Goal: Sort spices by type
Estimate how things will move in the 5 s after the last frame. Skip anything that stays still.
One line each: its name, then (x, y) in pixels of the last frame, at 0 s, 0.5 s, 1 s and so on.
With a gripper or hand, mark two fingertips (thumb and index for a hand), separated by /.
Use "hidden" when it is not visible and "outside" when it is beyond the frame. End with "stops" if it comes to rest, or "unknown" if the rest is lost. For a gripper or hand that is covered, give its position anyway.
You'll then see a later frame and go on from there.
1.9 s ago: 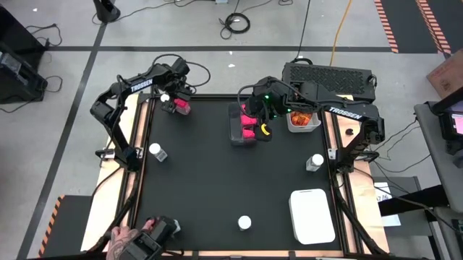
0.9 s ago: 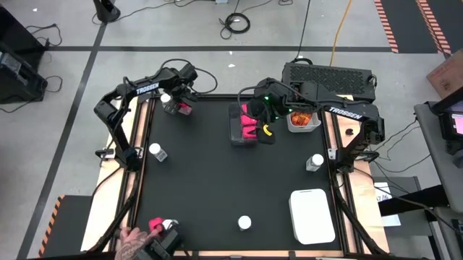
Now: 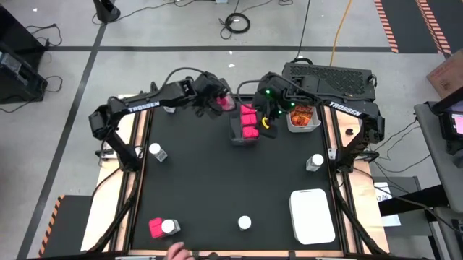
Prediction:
pink-lidded spice jar: (225, 103) (234, 110) (235, 114) stops
left gripper: (221, 113)/(231, 98) (231, 120)/(239, 105) (231, 122)/(239, 107) (233, 123)/(239, 108) (227, 125)/(234, 107) (219, 127)/(228, 106) (197, 141)/(212, 120) (159, 183)/(176, 172) (145, 220)/(161, 208) (147, 234)/(163, 215) (152, 237)/(164, 216)
right gripper: (250, 123)/(250, 106) (250, 122)/(250, 105) (251, 121)/(251, 105) (254, 120)/(253, 104) (254, 120)/(253, 104) (254, 120)/(253, 104) (246, 126)/(245, 108) (224, 158)/(223, 139) (212, 190)/(214, 171) (212, 204)/(215, 184) (212, 209)/(216, 189)
hand on the left: (190, 258)/(183, 243) (209, 250)/(204, 240) (211, 247)/(207, 238) (215, 245)/(210, 235) outside outside outside outside outside outside outside

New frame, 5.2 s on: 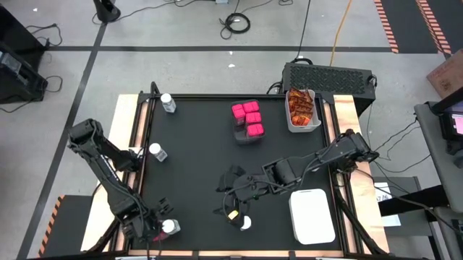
pink-lidded spice jar: (158, 227) (158, 227) (159, 227) (160, 221) (163, 206) (166, 191) (201, 154) (236, 120) (237, 124) (238, 127) (239, 130)
left gripper: (153, 238)/(164, 216) (154, 237)/(164, 217) (156, 235)/(164, 218) (157, 229)/(165, 213) (159, 215)/(168, 198) (160, 201)/(171, 183) (195, 162)/(205, 147) (230, 128)/(239, 114) (232, 131)/(243, 119) (233, 134)/(245, 122) (234, 136)/(245, 124)
right gripper: (213, 212)/(216, 191) (213, 211)/(217, 190) (213, 210)/(217, 190) (214, 208)/(218, 187) (216, 202)/(219, 183) (218, 197)/(220, 178) (242, 156)/(243, 138) (265, 114)/(266, 97) (263, 104)/(268, 89) (261, 105)/(266, 90) (258, 113)/(263, 97)

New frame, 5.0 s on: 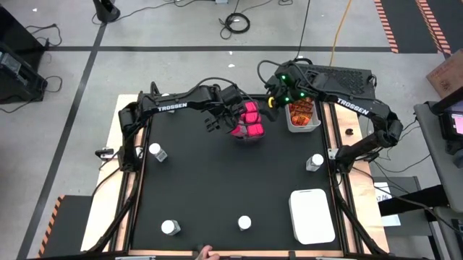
right gripper: (258, 113)/(263, 97) (258, 113)/(263, 98) (259, 114)/(263, 99) (260, 116)/(264, 100) (261, 116)/(265, 101) (262, 116)/(265, 101) (260, 118)/(263, 102) (251, 131)/(251, 114) (249, 136)/(250, 121) (252, 133)/(258, 120) (254, 129)/(264, 119)

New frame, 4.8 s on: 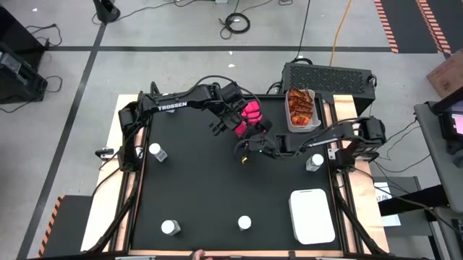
left gripper: (238, 135)/(248, 123) (238, 135)/(248, 123) (235, 134)/(249, 120) (233, 133)/(250, 117) (224, 114)/(236, 96) (214, 90)/(216, 71) (210, 83)/(210, 64) (209, 83)/(208, 65) stops
right gripper: (254, 130)/(264, 119) (254, 129)/(264, 119) (254, 128)/(264, 120) (253, 127)/(265, 121) (254, 127)/(265, 121) (253, 127)/(264, 122) (252, 128)/(263, 123) (254, 127)/(261, 120) (264, 127)/(264, 113) (270, 132)/(268, 118) (266, 136)/(265, 123)
hand on the left: (212, 259)/(203, 251) (212, 259)/(203, 251) (208, 259)/(201, 252) (204, 259)/(199, 252) (189, 259)/(188, 253) (172, 259)/(176, 253) outside outside (148, 259)/(152, 255) stops

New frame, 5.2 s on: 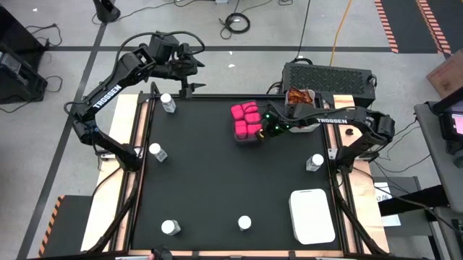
left gripper: (206, 84)/(205, 66) (205, 87)/(204, 68) (200, 100)/(203, 84) (192, 118)/(191, 101) (183, 146)/(185, 128) (181, 169)/(187, 150) (188, 172)/(193, 152) (191, 169)/(195, 150) stops
right gripper: (263, 136)/(263, 123) (260, 137)/(260, 124) (260, 144)/(260, 127) (257, 161)/(257, 142) (245, 191)/(246, 170) (236, 217)/(235, 196) (238, 223)/(234, 203) (241, 227)/(235, 208) (244, 230)/(237, 210) (246, 233)/(239, 213) (247, 233)/(240, 215)

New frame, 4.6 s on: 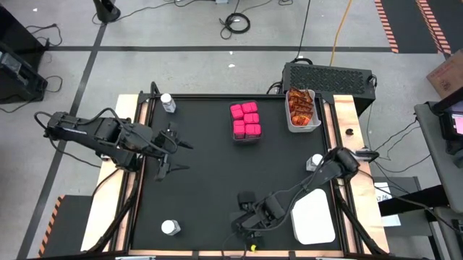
right gripper: (247, 234)/(239, 214) (247, 232)/(241, 215) (246, 230)/(242, 217) (246, 227)/(242, 216) (256, 211)/(252, 200) (279, 207)/(274, 196) (311, 205)/(303, 196) (311, 206)/(303, 197) (310, 207)/(302, 198) stops

